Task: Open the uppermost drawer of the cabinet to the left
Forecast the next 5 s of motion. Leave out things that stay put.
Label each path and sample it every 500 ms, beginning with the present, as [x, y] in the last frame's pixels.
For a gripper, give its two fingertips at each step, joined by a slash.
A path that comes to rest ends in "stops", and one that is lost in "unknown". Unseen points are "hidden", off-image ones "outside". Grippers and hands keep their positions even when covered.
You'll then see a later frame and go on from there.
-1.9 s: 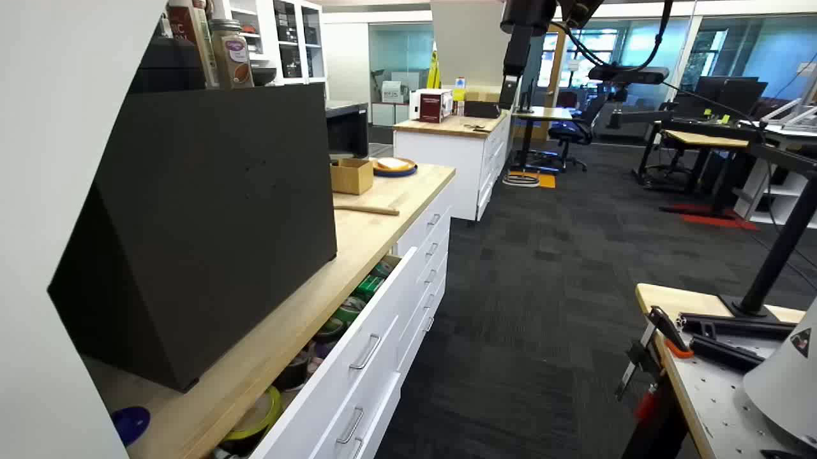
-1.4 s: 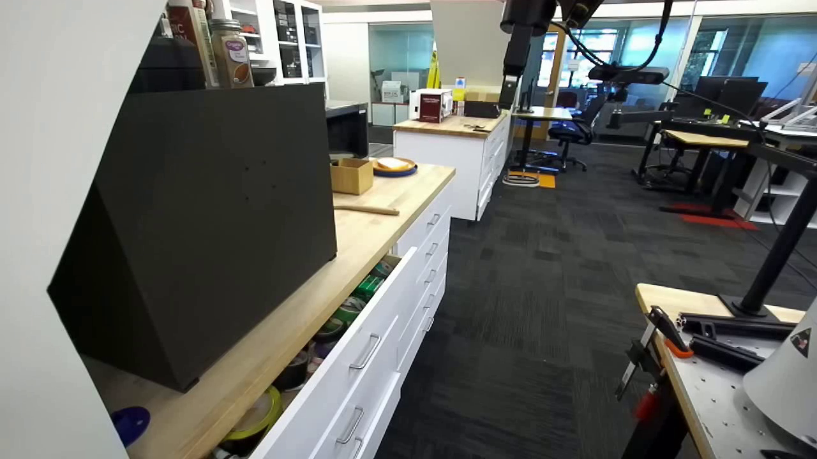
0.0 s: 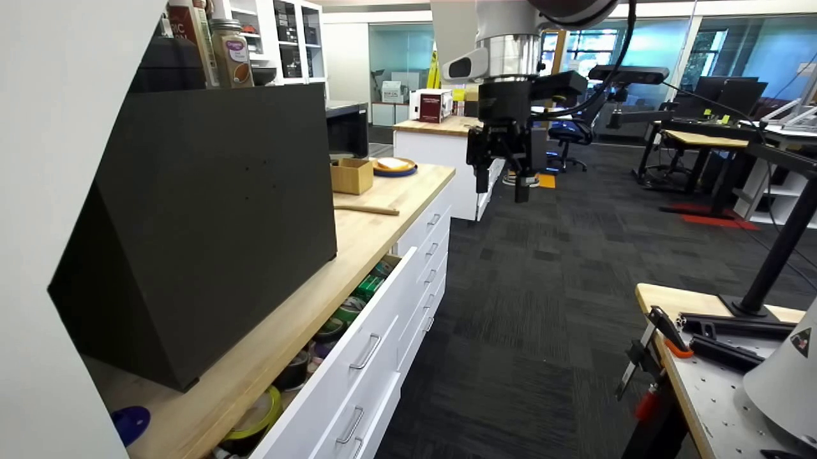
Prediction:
gripper: [483, 191]/[518, 201] [484, 202]/[524, 212] [476, 231]/[521, 244] [448, 298]/[500, 315] [445, 307]/[497, 324] [448, 321]/[501, 335] [431, 335]/[484, 347] [405, 327]/[455, 341] [390, 319]/[438, 334] [392, 322]/[439, 337] [385, 335]/[430, 349]

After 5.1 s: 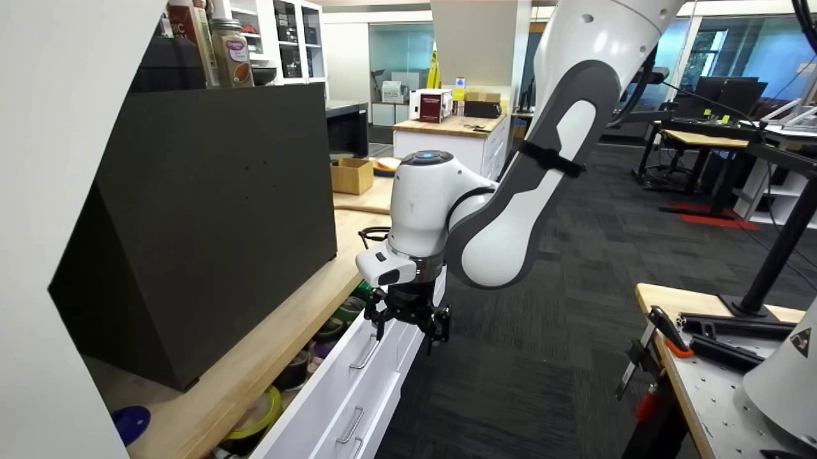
gripper: [381, 336]/[426, 350] [375, 336]/[418, 349] [362, 337]/[404, 351] [350, 335]/[390, 349] [336, 334]/[375, 349] [334, 337]/[373, 352] [332, 344]/[368, 359] [335, 348]/[353, 355] [338, 348]/[349, 353] [342, 350]/[353, 355] [365, 357]/[376, 362]

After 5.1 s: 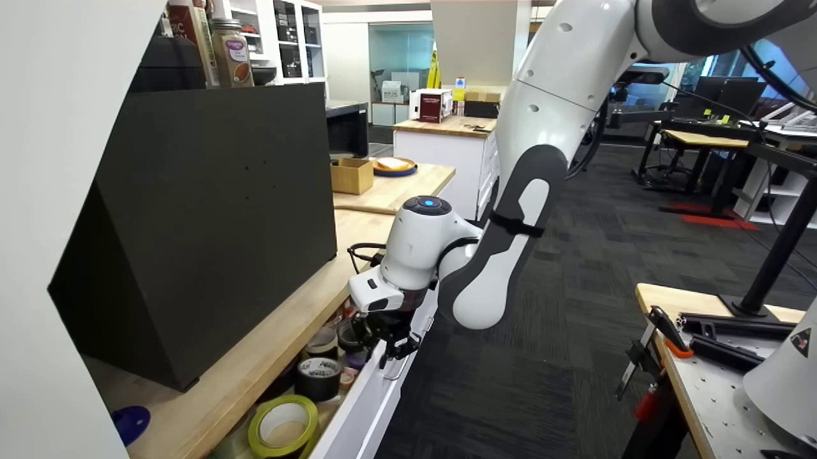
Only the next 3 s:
white drawer with tape rolls: [347, 371] [356, 372] [364, 374] [368, 374] stops
gripper: [369, 359]/[380, 363] [404, 370]/[415, 374] [417, 375]/[430, 379] [430, 379]/[443, 383] [439, 382]/[454, 386] [425, 370]/[464, 379] [423, 350]/[474, 362]

